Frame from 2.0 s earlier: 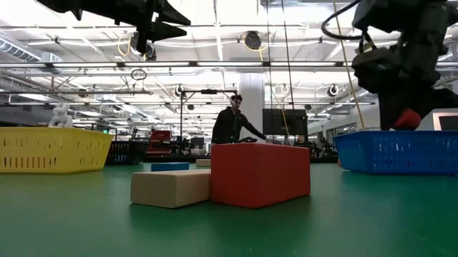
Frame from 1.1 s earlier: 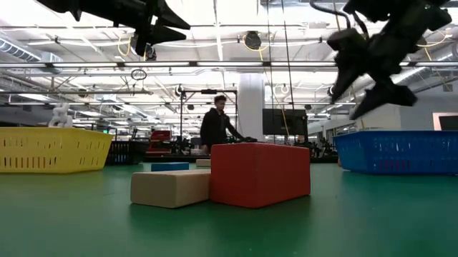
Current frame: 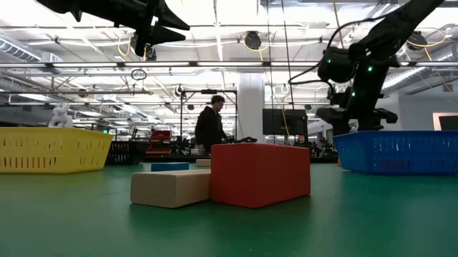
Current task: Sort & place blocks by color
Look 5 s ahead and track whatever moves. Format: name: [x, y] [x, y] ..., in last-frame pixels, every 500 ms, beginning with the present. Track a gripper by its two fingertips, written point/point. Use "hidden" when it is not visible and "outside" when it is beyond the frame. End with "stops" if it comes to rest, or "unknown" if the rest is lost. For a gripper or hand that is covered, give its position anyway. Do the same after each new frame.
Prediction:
short beige block: [348, 162] [348, 162] [324, 129] [308, 88] [322, 29] hidden hidden [401, 1] hidden hidden hidden
robot's left gripper: [186, 37]/[190, 28] [186, 37]/[190, 28] [186, 39]/[189, 30] [185, 42]/[189, 33] [181, 53]/[186, 45] [182, 53]/[186, 45] [182, 53]/[186, 46] [177, 63]/[182, 55] [182, 63]/[185, 54] [192, 89]/[196, 80] [178, 127]/[187, 116]
robot's right gripper: [336, 152]/[353, 151] [345, 171]/[357, 170] [327, 147]/[335, 149] [294, 87]/[299, 94] [306, 33]/[311, 49] outside outside outside outside outside outside

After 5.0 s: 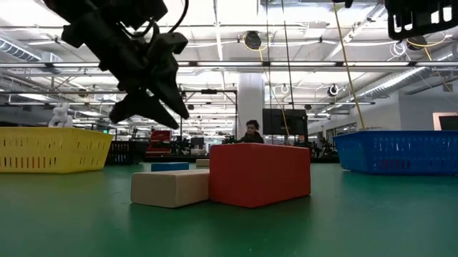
yellow plastic basket: [49, 150] [52, 141] [81, 151] stops
flat blue block: [170, 168] [170, 168] [174, 168] [174, 168] [174, 168] [174, 168] [174, 168] [174, 168] [175, 161] [172, 128] [150, 104]
robot's left gripper: [178, 127]/[187, 116] [163, 163]/[174, 156] [174, 149]/[186, 141] [182, 129]/[194, 121] [178, 129]/[191, 120] [176, 126]/[190, 117] [165, 147]/[191, 134] [167, 166]/[192, 162] [167, 170]/[182, 168] [175, 114]/[189, 111] [154, 81]/[164, 80]

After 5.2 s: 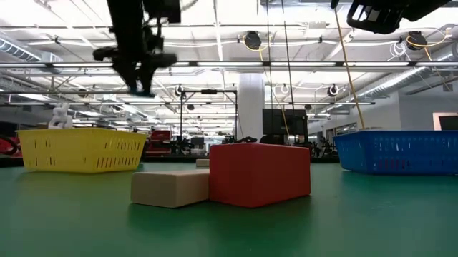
flat blue block: [142, 94] [112, 126] hidden hidden hidden hidden hidden hidden hidden hidden hidden
long flat beige block: [221, 163] [221, 163] [221, 163] [221, 163] [221, 163] [221, 163] [221, 163] [221, 163] [219, 161] [217, 159] [220, 145]
robot's left gripper: [139, 93]/[148, 94] [110, 125]/[120, 126] [114, 131]/[125, 130] [115, 126]/[133, 122] [151, 101]/[162, 93] [188, 104]/[196, 98] [204, 135]/[213, 132] [204, 150]/[208, 154] [205, 163]/[210, 166] [200, 167]/[202, 168] [200, 146]/[202, 144]

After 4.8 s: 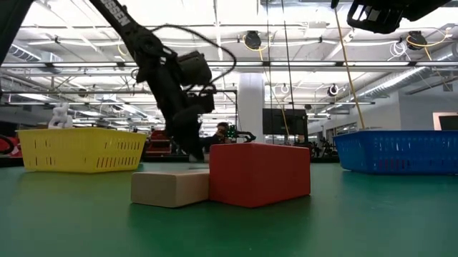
long flat beige block: [215, 158] [228, 126] [248, 91] [256, 75] [254, 73] [252, 71] [249, 76] [242, 89] [245, 87] [249, 86] [252, 90]
robot's left gripper: [198, 160]/[201, 159] [206, 123]/[210, 119] [230, 96]/[236, 86] [236, 82]/[244, 70] [235, 79]/[245, 67] [235, 79]/[244, 67] [232, 84]/[241, 74] [226, 95]/[235, 87] [234, 86]/[243, 76] [232, 90]/[240, 80] [229, 92]/[245, 75]
robot's right gripper: outside outside outside outside/[288, 1] outside/[264, 35] outside/[262, 28] [259, 2]/[261, 39] [264, 64]/[276, 92] [251, 79]/[261, 105] [248, 92]/[252, 103] [250, 94]/[251, 98]

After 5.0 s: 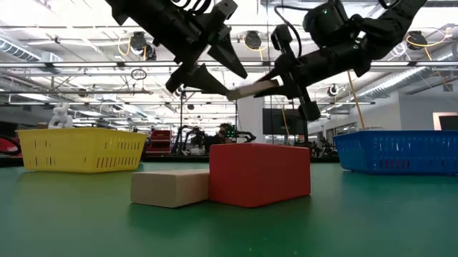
long flat beige block: [252, 90] [313, 37] [356, 27] [381, 22] hidden hidden hidden hidden hidden hidden hidden
robot's left gripper: [229, 92]/[245, 75] [227, 96]/[251, 68] [226, 98]/[250, 70] [217, 107]/[242, 83] [216, 108]/[241, 85] [215, 108]/[240, 88] [214, 110]/[237, 93] [214, 111]/[234, 98] [207, 118]/[225, 109] [201, 121]/[221, 112] [200, 122]/[220, 113]
robot's right gripper: [250, 94]/[251, 98] [294, 56]/[296, 61] outside outside outside outside [308, 17]/[312, 42] [320, 111]/[340, 122] [331, 144]/[353, 150] [339, 161]/[359, 163] [342, 173]/[352, 173]

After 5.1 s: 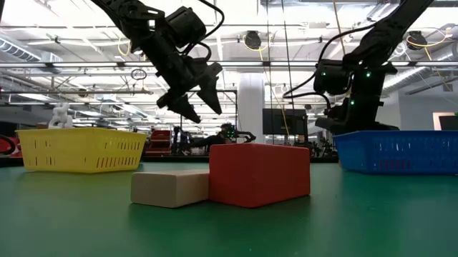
small red-orange block: hidden [281, 91] [264, 49] [261, 45] [257, 41] [254, 37] [227, 51] [149, 93] hidden hidden hidden
robot's left gripper: [200, 122]/[221, 112] [241, 88]/[248, 73] [256, 43]/[264, 34] [257, 40]/[265, 28] [260, 38]/[267, 25] [261, 34]/[265, 28] [254, 42]/[257, 34] [142, 101]/[144, 95] [99, 148]/[104, 146] [83, 152]/[95, 146] [110, 117]/[120, 105]
robot's right gripper: [343, 171]/[351, 171] [275, 93]/[280, 101] [261, 49]/[262, 60] [255, 38]/[256, 50] [250, 35]/[250, 47] [250, 32]/[250, 49] [262, 26]/[261, 55] [265, 74]/[275, 99] [263, 74]/[275, 100] [241, 95]/[257, 118] [255, 115]/[277, 132]

